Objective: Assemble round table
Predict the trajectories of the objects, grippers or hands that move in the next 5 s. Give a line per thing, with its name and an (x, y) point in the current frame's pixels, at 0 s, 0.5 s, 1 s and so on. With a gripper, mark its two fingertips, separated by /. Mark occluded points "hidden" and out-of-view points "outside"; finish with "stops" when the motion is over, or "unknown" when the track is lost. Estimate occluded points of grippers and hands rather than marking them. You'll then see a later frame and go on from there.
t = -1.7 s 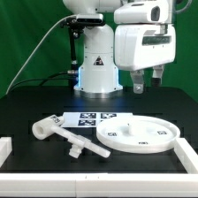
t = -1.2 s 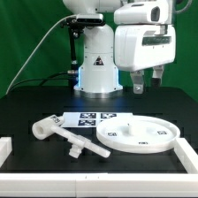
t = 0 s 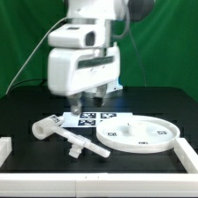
white cross-shaped table base: (79, 143) (79, 143) (79, 143) (74, 141) (67, 139) (58, 139) (45, 144) (41, 146) stops
gripper: (79, 114)/(96, 107) (55, 134)/(74, 124) (52, 137)/(71, 127) (54, 144)/(72, 133) (59, 141)/(68, 136) (37, 134)/(47, 129) (25, 142)/(35, 136) (20, 145)/(39, 135) (17, 130)/(41, 119) (61, 104)/(84, 98) (70, 104)/(92, 97)

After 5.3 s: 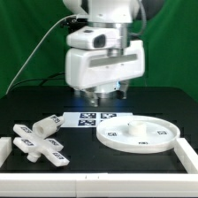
white round tabletop: (138, 134) (138, 134) (138, 134) (138, 134) (137, 134) (126, 135) (126, 141) (125, 144) (127, 158) (131, 158) (131, 158)
gripper: (98, 105)/(119, 99) (113, 109)/(133, 103) (125, 121)/(144, 115) (128, 134)/(146, 128) (132, 133)/(143, 129) (120, 134)/(131, 129) (121, 139)/(132, 133) (119, 143)/(129, 137) (121, 160)/(132, 152) (124, 161)/(136, 153) (113, 140)/(133, 131)

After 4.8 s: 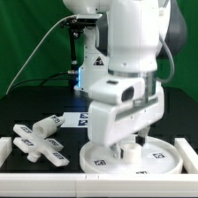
gripper: (121, 160)/(138, 149) (103, 127)/(125, 119) (86, 124)/(112, 118) (72, 115)/(102, 114) (43, 111)/(73, 112) (34, 113)/(60, 116) (16, 116)/(41, 117) (24, 120)/(47, 121) (30, 124)/(53, 124) (31, 124)/(53, 125) (31, 126)/(53, 127)

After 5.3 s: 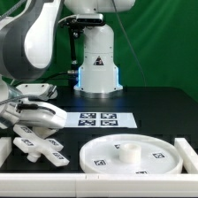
white cross-shaped table base: (41, 146) (41, 146) (41, 146) (41, 146) (41, 146) (39, 146) (36, 146) stops
white cylindrical table leg: (48, 127) (51, 127) (50, 128) (47, 129) (48, 130) (49, 130) (49, 131) (49, 131) (48, 131) (50, 126) (63, 102)
gripper: (32, 126)/(52, 127) (36, 126)/(49, 127) (51, 105)/(56, 105) (53, 104)/(59, 104) (31, 116)/(55, 115) (30, 125)/(55, 125) (33, 134)/(58, 134) (35, 134)/(59, 135) (38, 133)/(57, 134) (44, 127)/(60, 128) (55, 105)/(72, 105)

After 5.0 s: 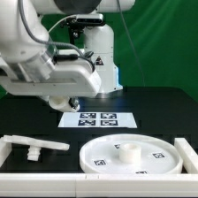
white cylindrical table leg: (63, 102) (81, 101) (98, 104) (126, 110) (139, 117) (134, 121) (131, 128) (134, 129) stops
gripper: (55, 105)/(72, 105) (77, 100)/(96, 101) (82, 104)/(102, 104) (130, 109)/(152, 109) (127, 111)/(149, 111) (122, 116)/(144, 117) (121, 123)/(143, 125) (120, 124)/(144, 126) (112, 116)/(147, 118) (116, 119)/(150, 121) (122, 120)/(145, 122)

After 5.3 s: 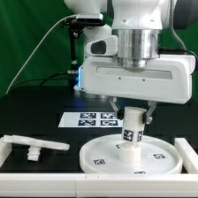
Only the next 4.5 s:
white cylindrical table leg: (133, 129) (131, 129) (130, 130) (129, 130) (129, 130) (130, 128) (133, 128) (135, 128) (133, 128) (131, 127)
gripper: (123, 119)/(143, 122) (121, 119)/(133, 124) (120, 120)/(125, 125) (122, 117)/(147, 122) (110, 122)/(144, 122) (112, 123)/(138, 123) (122, 125)/(124, 125) (124, 125)/(124, 125) (119, 116)/(137, 116) (115, 115)/(149, 113)

